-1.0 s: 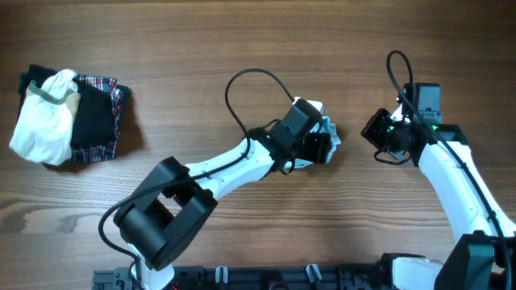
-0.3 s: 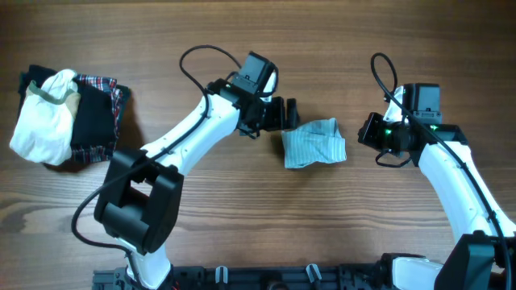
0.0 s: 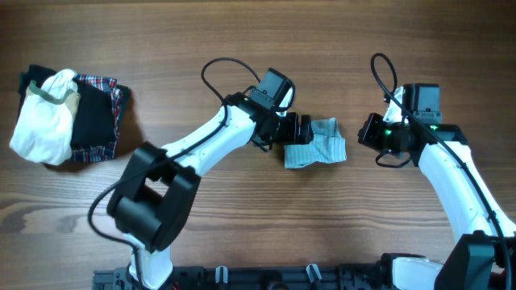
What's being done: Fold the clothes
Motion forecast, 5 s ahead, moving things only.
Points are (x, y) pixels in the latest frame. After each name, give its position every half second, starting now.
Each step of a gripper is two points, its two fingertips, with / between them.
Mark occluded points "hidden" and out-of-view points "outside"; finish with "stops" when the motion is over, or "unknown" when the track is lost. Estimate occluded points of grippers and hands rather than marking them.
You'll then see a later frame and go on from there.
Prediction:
light blue striped cloth: (314, 143) (313, 142) (223, 79) (86, 58) (57, 36) (58, 35) (57, 52) (56, 77) (55, 97) stops
robot's left gripper: (280, 138)/(314, 138) (302, 146)/(302, 146) (224, 68)/(225, 68) (55, 44)/(56, 44) (50, 26)/(50, 26) (55, 31)/(55, 31) (66, 50)/(66, 50) (40, 93)/(40, 93) (40, 140)/(52, 105) (78, 99)/(102, 79) (163, 113)/(209, 123)
robot's right gripper: (360, 133)/(361, 133) (361, 137)/(361, 138) (361, 138)/(362, 138) (361, 140)/(361, 140) (361, 148)/(361, 149) (361, 153)/(361, 153) (361, 153)/(361, 153) (361, 151)/(361, 151) (361, 150)/(361, 150) (358, 124)/(364, 125) (348, 150)/(384, 135)

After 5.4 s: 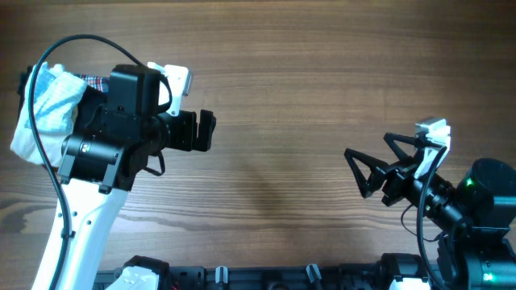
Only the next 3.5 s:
robot's left gripper: (170, 112)/(214, 121) (170, 112)/(214, 121) (170, 112)/(214, 121) (170, 112)/(214, 121) (170, 112)/(214, 121) (150, 124)/(195, 134) (163, 161)/(203, 176) (166, 156)/(206, 170)
robot's right gripper: (348, 151)/(384, 136) (359, 135)/(398, 125) (347, 182)/(390, 160) (337, 181)/(374, 163) stops

